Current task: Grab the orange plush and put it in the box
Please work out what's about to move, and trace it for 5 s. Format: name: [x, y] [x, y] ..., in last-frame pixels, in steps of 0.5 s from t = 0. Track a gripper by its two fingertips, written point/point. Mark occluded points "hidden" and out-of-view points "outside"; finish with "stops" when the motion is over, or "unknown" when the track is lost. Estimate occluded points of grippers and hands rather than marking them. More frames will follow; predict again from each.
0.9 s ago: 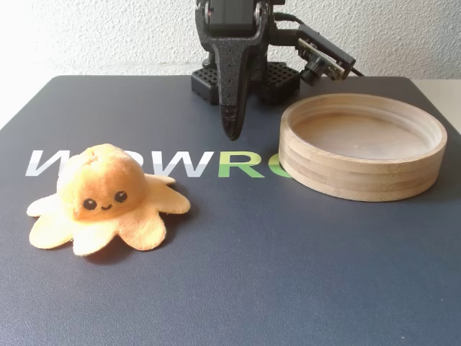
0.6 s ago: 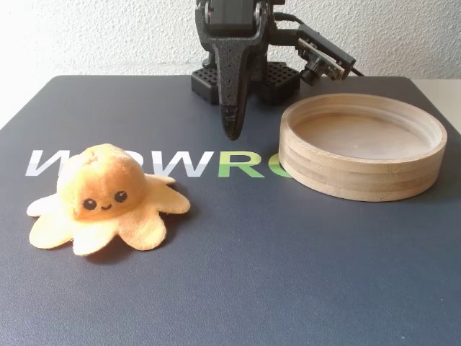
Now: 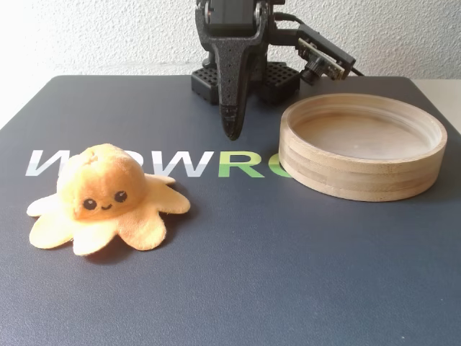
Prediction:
orange octopus plush: [107, 200] [107, 200] [107, 200] [107, 200] [107, 200] [96, 205] [144, 179] [301, 96] [380, 86] [372, 131] [370, 130]
black robot gripper: [233, 140]/[234, 136] [233, 140]/[235, 136] [233, 140]/[235, 136] [149, 156]/[183, 144] [65, 172]/[132, 153] [45, 216]/[116, 180] [138, 180]/[154, 163] [305, 99]/[304, 90] [388, 82]/[380, 76] [367, 84]/[376, 75] [267, 87]/[313, 76]

